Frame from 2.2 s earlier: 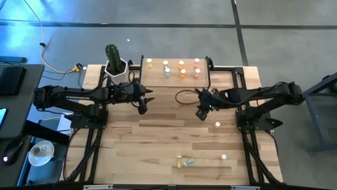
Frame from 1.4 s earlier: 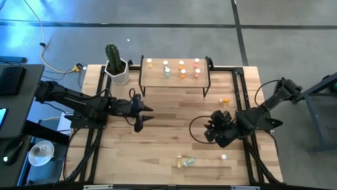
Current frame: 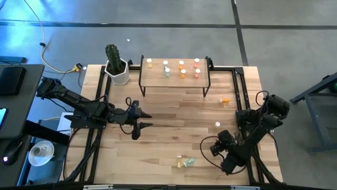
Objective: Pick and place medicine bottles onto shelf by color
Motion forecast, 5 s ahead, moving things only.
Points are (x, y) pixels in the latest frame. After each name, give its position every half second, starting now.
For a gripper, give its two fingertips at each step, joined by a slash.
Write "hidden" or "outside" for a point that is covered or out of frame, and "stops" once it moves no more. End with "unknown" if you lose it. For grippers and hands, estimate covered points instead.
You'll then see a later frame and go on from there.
yellow medicine bottle with white cap: (216, 126) (216, 126) (216, 126) (216, 126) (216, 126) (217, 126) (212, 129) (196, 130) (180, 122) (170, 112) (167, 110)
robot's left gripper: (152, 118)/(152, 124) (152, 117)/(152, 124) (152, 117)/(152, 124) (152, 117)/(152, 124) (152, 117)/(152, 124) (152, 117)/(152, 124) (152, 117)/(152, 124) (152, 118)/(152, 125) (155, 110)/(154, 117) (157, 101)/(158, 108) (160, 103)/(160, 110)
robot's right gripper: (217, 140)/(221, 137) (216, 136)/(220, 133) (216, 132)/(222, 128) (215, 127)/(221, 124) (214, 125)/(220, 121) (215, 126)/(218, 123) (211, 130)/(212, 129) (194, 131)/(196, 129) (175, 125)/(176, 123) (166, 116)/(167, 114) (162, 113)/(163, 110)

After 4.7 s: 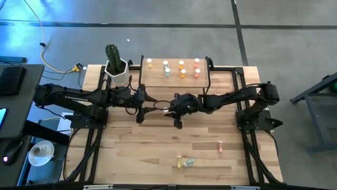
yellow medicine bottle with white cap: (167, 111) (166, 109) (166, 109) (166, 109) (166, 109) (165, 107) (159, 97) (154, 87) (150, 76) (149, 71) (149, 70)
robot's left gripper: (158, 102)/(158, 108) (162, 103)/(162, 110) (165, 105)/(165, 111) (165, 105)/(165, 111) (165, 107)/(165, 110) (165, 107)/(165, 111) (165, 103)/(165, 107) (155, 84)/(156, 87) (146, 72)/(148, 74) (149, 68)/(152, 71) (148, 69)/(151, 71)
robot's right gripper: (164, 115)/(164, 112) (162, 113)/(162, 110) (162, 113)/(162, 110) (162, 113)/(162, 110) (162, 113)/(162, 110) (162, 113)/(163, 109) (167, 110)/(167, 104) (174, 101)/(175, 94) stops

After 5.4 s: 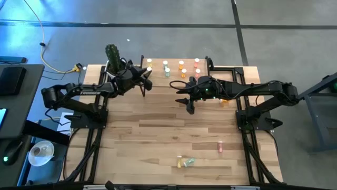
robot's left gripper: (148, 69)/(151, 71) (148, 68)/(151, 71) (147, 68)/(151, 71) (147, 68)/(151, 71) (146, 67)/(152, 71) (146, 65)/(151, 69) (143, 72)/(147, 78) (149, 93)/(151, 100) (150, 105)/(151, 112) (150, 110)/(150, 117) (149, 111)/(149, 118)
robot's right gripper: (175, 100)/(176, 93) (176, 100)/(177, 94) (176, 100)/(177, 94) (176, 100)/(177, 94) (176, 100)/(177, 94) (177, 101)/(178, 95) (186, 108)/(187, 102) (199, 118)/(203, 113) (209, 126)/(215, 122) (214, 137)/(220, 134) (219, 145)/(225, 142)

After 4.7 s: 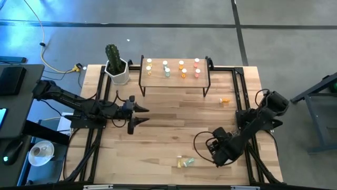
pink medicine bottle with white cap: hidden hidden hidden hidden hidden hidden (202, 117) (195, 109) (177, 104) (167, 101) (162, 98)
robot's left gripper: (149, 111)/(149, 119) (148, 111)/(149, 118) (148, 111)/(149, 118) (148, 111)/(149, 118) (148, 111)/(149, 118) (148, 111)/(149, 118) (149, 107)/(150, 115) (149, 106)/(149, 115) (150, 100)/(151, 108) (155, 97)/(156, 105) (162, 95)/(163, 103)
robot's right gripper: (217, 141)/(223, 138) (218, 145)/(225, 143) (218, 145)/(224, 143) (217, 146)/(223, 145) (218, 147)/(221, 146) (207, 140)/(210, 139) (199, 118)/(201, 117) (193, 109)/(195, 107) (176, 105)/(177, 101) (165, 103)/(165, 99) (161, 101)/(161, 98)

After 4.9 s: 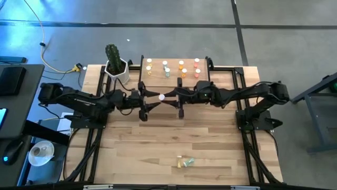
pink medicine bottle with white cap: (162, 98) (162, 98) (162, 97) (162, 97) (163, 97) (164, 102) (164, 102) (164, 100) (164, 99) (173, 93) (185, 85)
robot's left gripper: (160, 95)/(161, 103) (167, 95)/(168, 103) (167, 97)/(168, 102) (168, 98)/(168, 102) (167, 97)/(168, 100) (164, 103)/(165, 106) (164, 103)/(165, 106) (165, 102)/(166, 105) (165, 101)/(166, 104) (165, 99)/(166, 105) (164, 98)/(166, 105)
robot's right gripper: (161, 101)/(161, 97) (161, 101)/(161, 98) (161, 101)/(161, 97) (161, 100)/(161, 96) (169, 102)/(170, 94) (170, 97)/(171, 88) (164, 102)/(165, 93) (162, 103)/(162, 96) (162, 100)/(163, 97) (163, 100)/(163, 96) (179, 87)/(180, 83)

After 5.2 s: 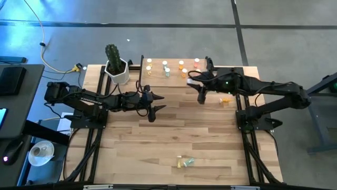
pink medicine bottle with white cap: (190, 82) (193, 82) (196, 82) stops
robot's right gripper: (187, 83)/(188, 80) (190, 85)/(192, 82) (194, 82)/(196, 79) (196, 80)/(198, 78) (195, 82)/(198, 79) (195, 81)/(199, 77) (197, 80)/(200, 76) (199, 98)/(201, 93) (209, 96)/(212, 92) (226, 77)/(231, 76) (232, 83)/(237, 83)

